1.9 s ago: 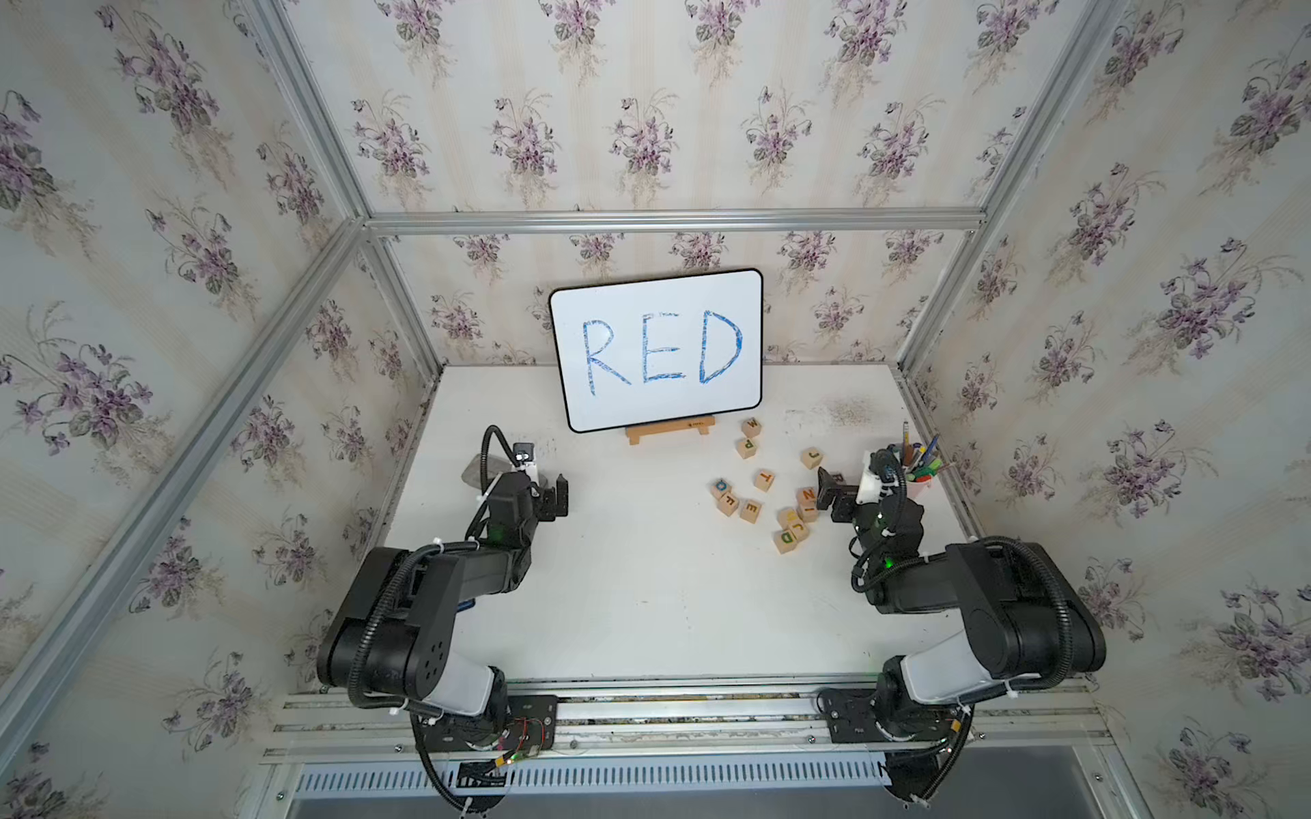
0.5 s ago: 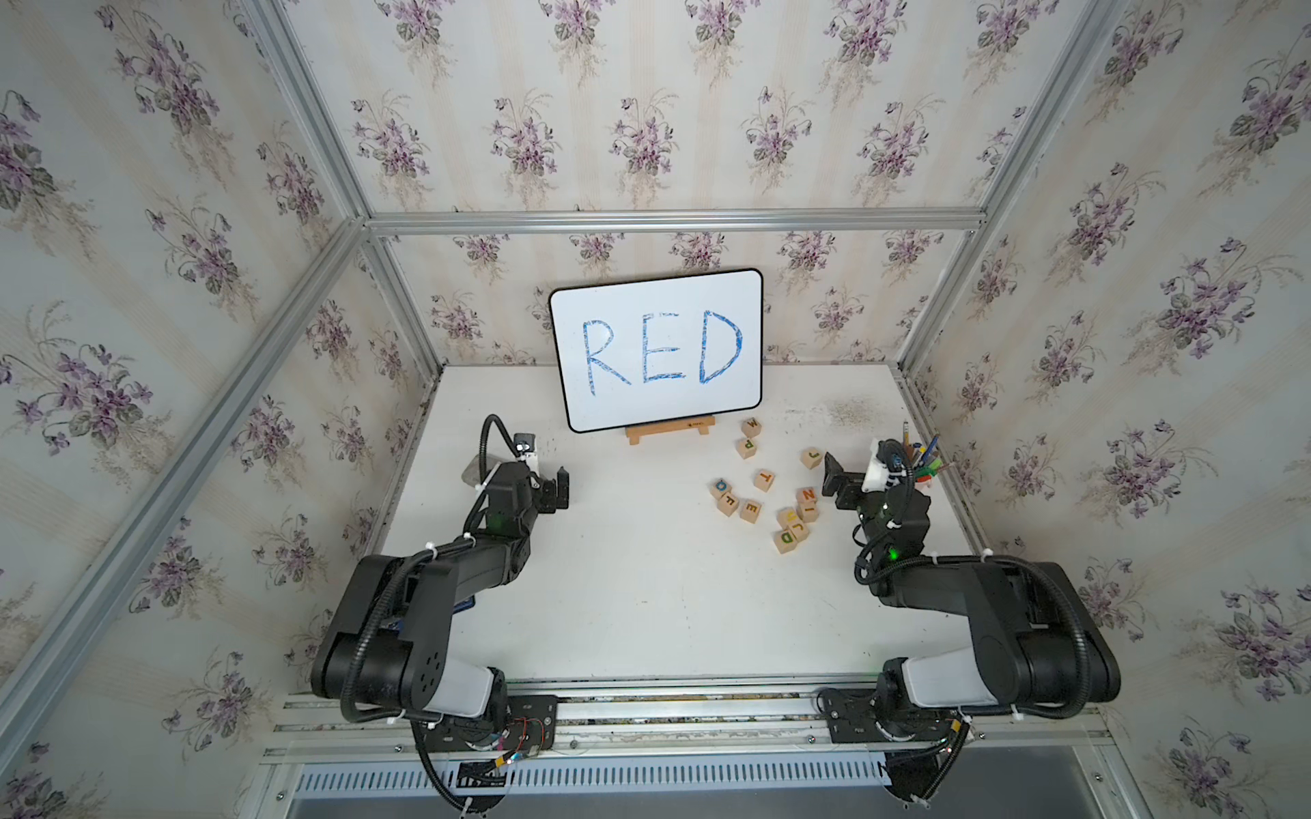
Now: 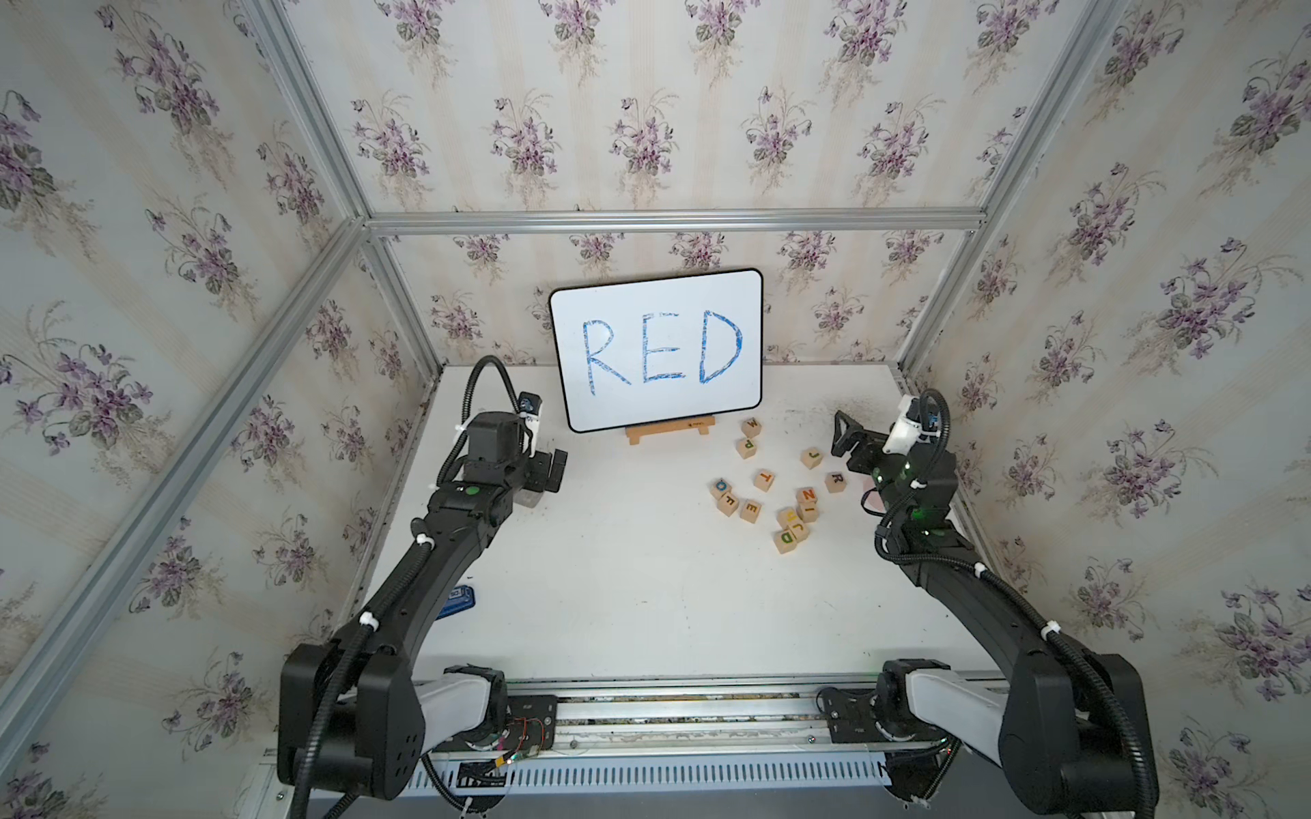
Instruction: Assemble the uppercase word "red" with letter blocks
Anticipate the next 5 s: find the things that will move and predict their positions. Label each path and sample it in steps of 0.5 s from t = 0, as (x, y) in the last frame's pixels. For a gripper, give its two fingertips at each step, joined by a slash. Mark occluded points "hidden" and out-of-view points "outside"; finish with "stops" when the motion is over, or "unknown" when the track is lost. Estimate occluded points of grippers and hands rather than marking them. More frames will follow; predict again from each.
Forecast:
robot's left gripper: (507, 441)/(560, 455) (498, 440)/(543, 457) (500, 434)/(553, 458) (505, 441)/(557, 464) (520, 432)/(570, 455) (538, 430)/(584, 460) (556, 442)/(597, 475) stops
robot's right gripper: (839, 415)/(887, 425) (779, 449)/(800, 452) (742, 435)/(777, 444) (740, 441)/(758, 444) (761, 434)/(792, 441) (797, 454)/(825, 465) (810, 454)/(839, 462) (821, 458)/(849, 463) (822, 471)/(848, 475) stops

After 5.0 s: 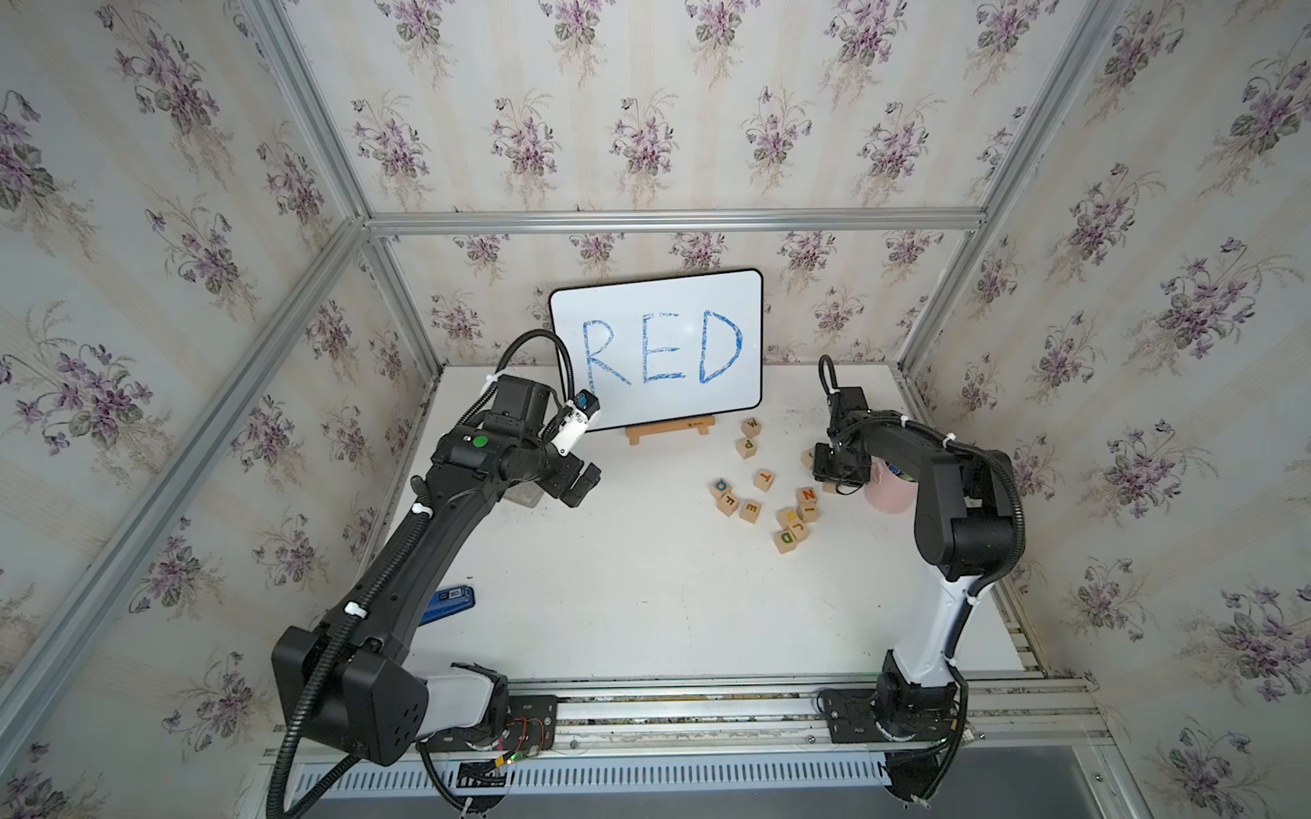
wooden letter R block: (836, 483) hidden hidden hidden hidden hidden (672, 532) (672, 532) (672, 532) hidden hidden
robot's left gripper: (555, 447)/(597, 480) (554, 448)/(597, 482) (544, 436)/(590, 468) (538, 422)/(587, 454) (543, 435)/(588, 472) (549, 448)/(591, 485) (557, 437)/(598, 477) (617, 467)/(641, 516) (650, 483)/(670, 529) (664, 499)/(683, 542) (659, 507)/(679, 544)
robot's right gripper: (820, 478)/(840, 481) (825, 480)/(836, 482) (802, 459)/(814, 460) (700, 508)/(711, 506) (666, 533)/(677, 529) (661, 537)/(676, 530) (659, 524)/(683, 513) (708, 488)/(733, 482) (789, 439)/(834, 457) (803, 443)/(823, 453) (798, 457)/(813, 463)

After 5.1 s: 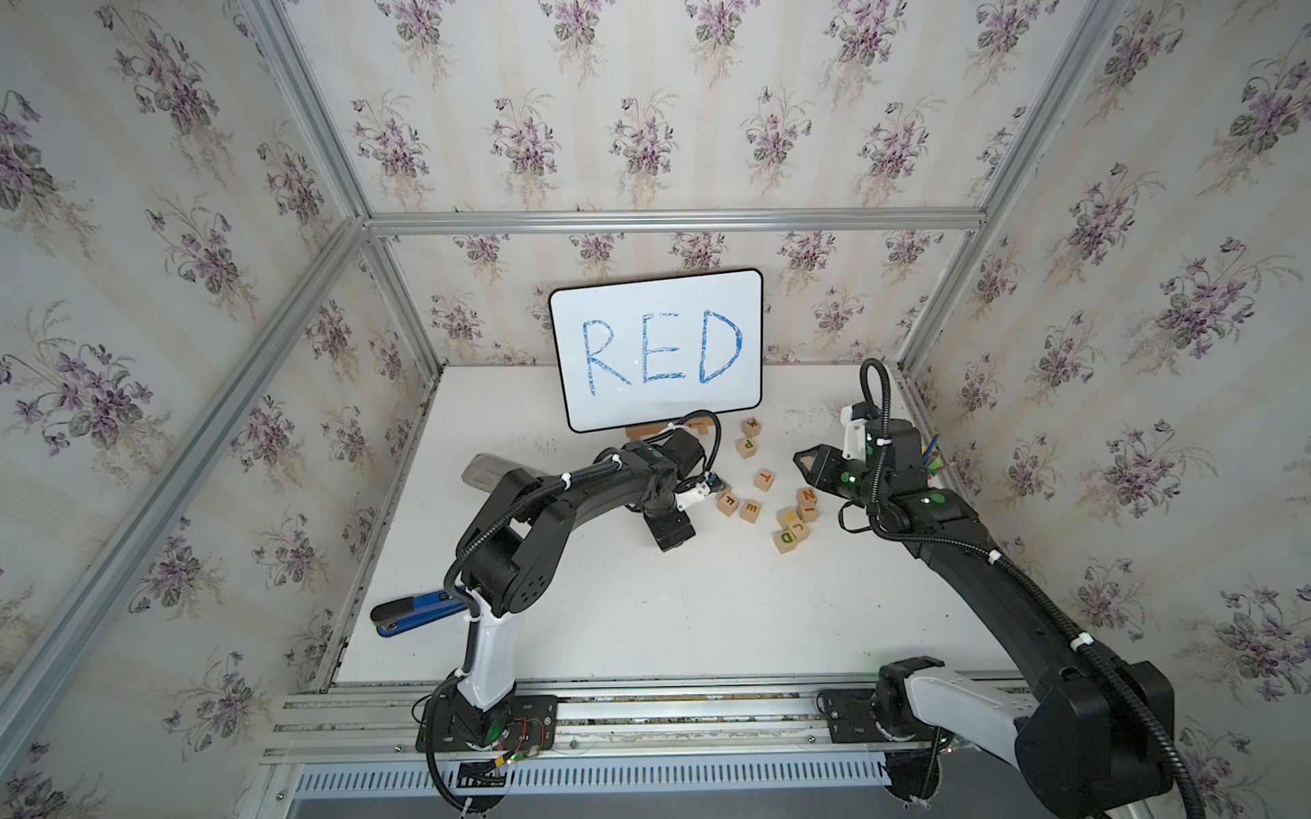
robot's left gripper: (659, 509)/(678, 545) (659, 516)/(674, 540) (663, 519)/(671, 531) (630, 496)/(642, 505) (569, 507)/(583, 510) (557, 514)/(585, 517) (560, 490)/(603, 497) (577, 457)/(622, 479) (586, 466)/(629, 490) stops
robot's right gripper: (797, 457)/(813, 463) (794, 462)/(811, 468) (795, 465)/(811, 470) (792, 460)/(808, 465) (767, 464)/(785, 468) (755, 474)/(777, 478) (749, 479)/(771, 482) (744, 490)/(763, 492) (746, 502)/(766, 505) stops

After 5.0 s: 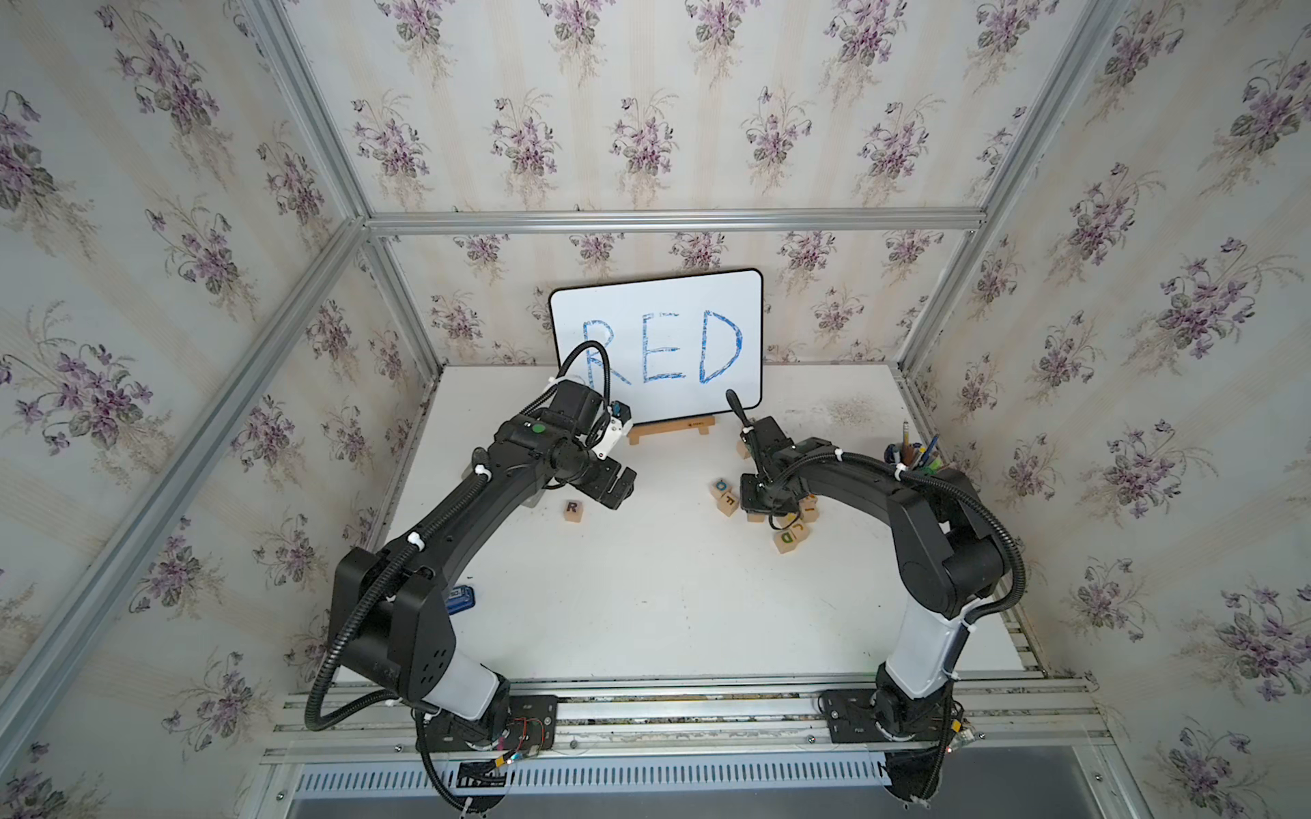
wooden letter E block: (754, 510) hidden hidden hidden hidden (662, 528) (662, 528) (662, 528) hidden hidden hidden
robot's left gripper: (588, 466)/(630, 492) (587, 464)/(628, 494) (580, 460)/(621, 490) (559, 440)/(602, 474) (565, 466)/(602, 507) (569, 473)/(604, 514) (571, 453)/(606, 496) (608, 480)/(633, 526) (648, 496)/(669, 539) (655, 503)/(673, 539) (653, 513)/(667, 536)
robot's right gripper: (749, 507)/(763, 508) (749, 512)/(766, 513) (752, 509)/(765, 509) (687, 497)/(699, 494) (656, 522)/(666, 517) (651, 530)/(669, 521) (647, 518)/(671, 505) (705, 499)/(727, 494) (747, 502)/(763, 502) (760, 496)/(775, 497) (761, 502)/(775, 503)

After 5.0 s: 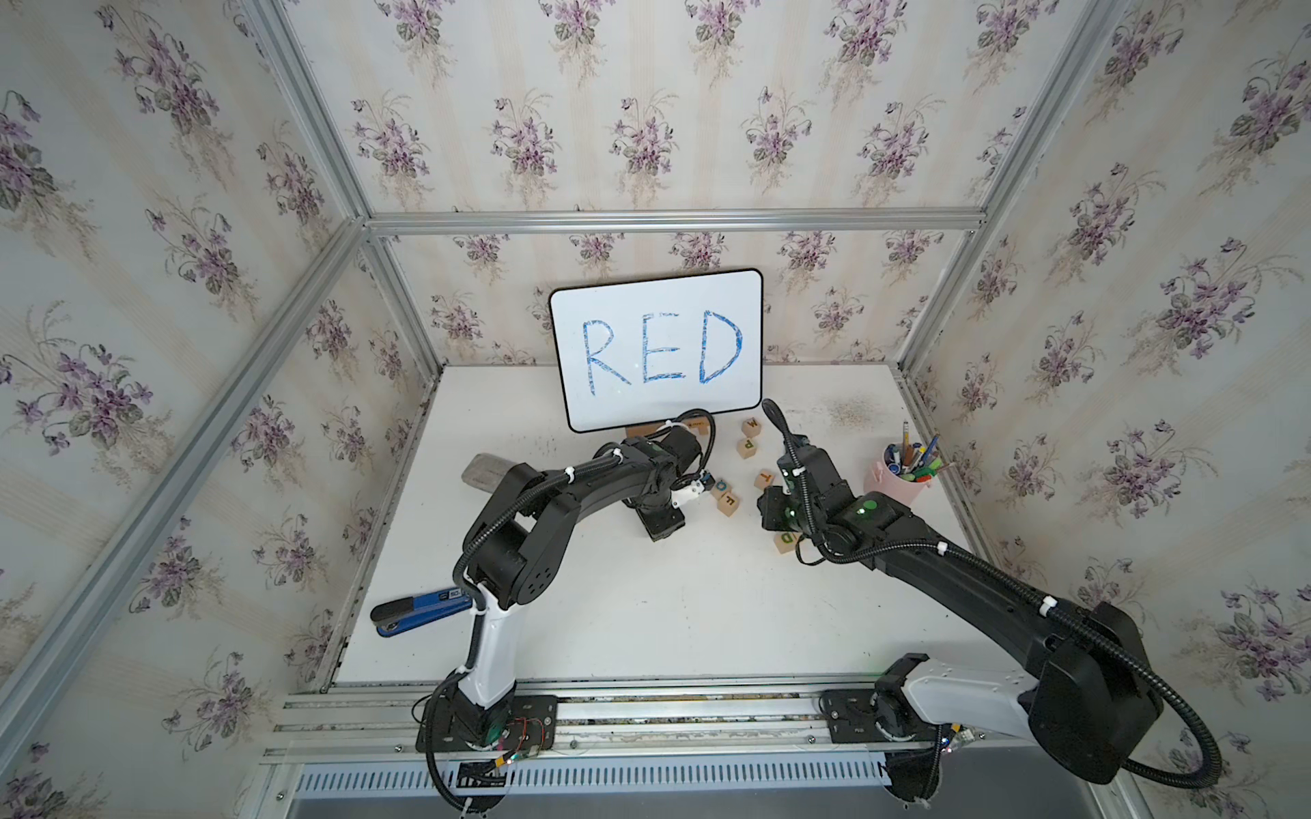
robot's left gripper: (653, 513)/(667, 536) (653, 517)/(661, 530) (620, 506)/(632, 514) (599, 516)/(614, 520) (594, 516)/(613, 520) (594, 495)/(631, 505) (630, 462)/(670, 495) (655, 475)/(685, 514) (656, 483)/(684, 523) stops
robot's right gripper: (761, 502)/(775, 503) (762, 502)/(775, 503) (756, 502)/(768, 503) (751, 502)/(764, 503) (751, 503)/(763, 504) (748, 503)/(768, 505) (774, 494)/(792, 497) (779, 531)/(802, 534) (775, 546)/(800, 550) (768, 536)/(789, 538) (768, 538)/(785, 539)

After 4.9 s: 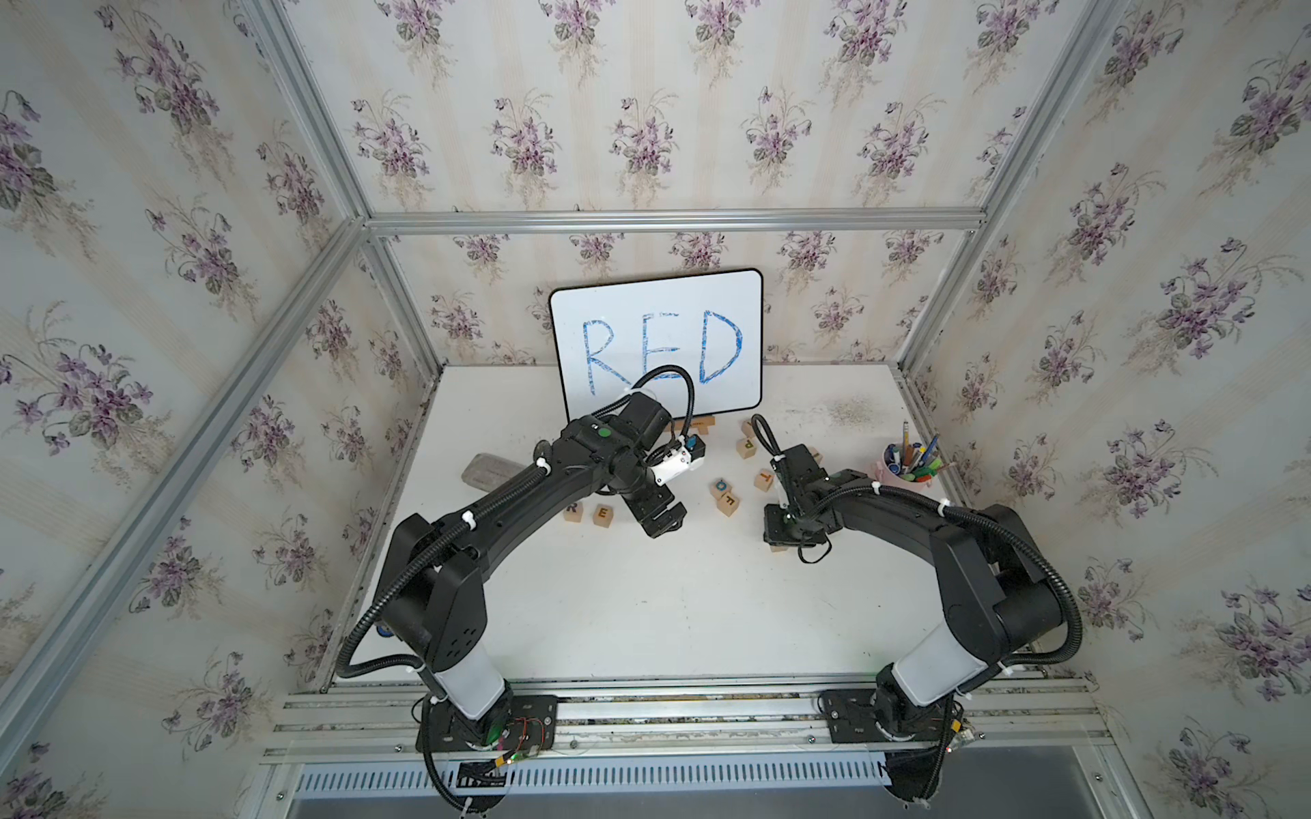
wooden letter D block: (780, 538) (778, 536) hidden hidden hidden (715, 551) (715, 551) (715, 551) (715, 551) hidden hidden
robot's left gripper: (650, 485)/(678, 527) (646, 479)/(674, 522) (637, 449)/(663, 500) (634, 459)/(657, 512) (640, 462)/(662, 514) (652, 470)/(665, 526) (706, 509)/(694, 562) (728, 527)/(706, 572) (731, 533)/(711, 570) (724, 542)/(705, 572) (719, 548)/(708, 564)
robot's right gripper: (768, 538)/(785, 539) (769, 539)/(782, 539) (730, 531)/(742, 529) (709, 552)/(721, 548) (700, 550)/(725, 541) (729, 526)/(753, 521) (796, 509)/(819, 514) (814, 518)/(834, 524) stops

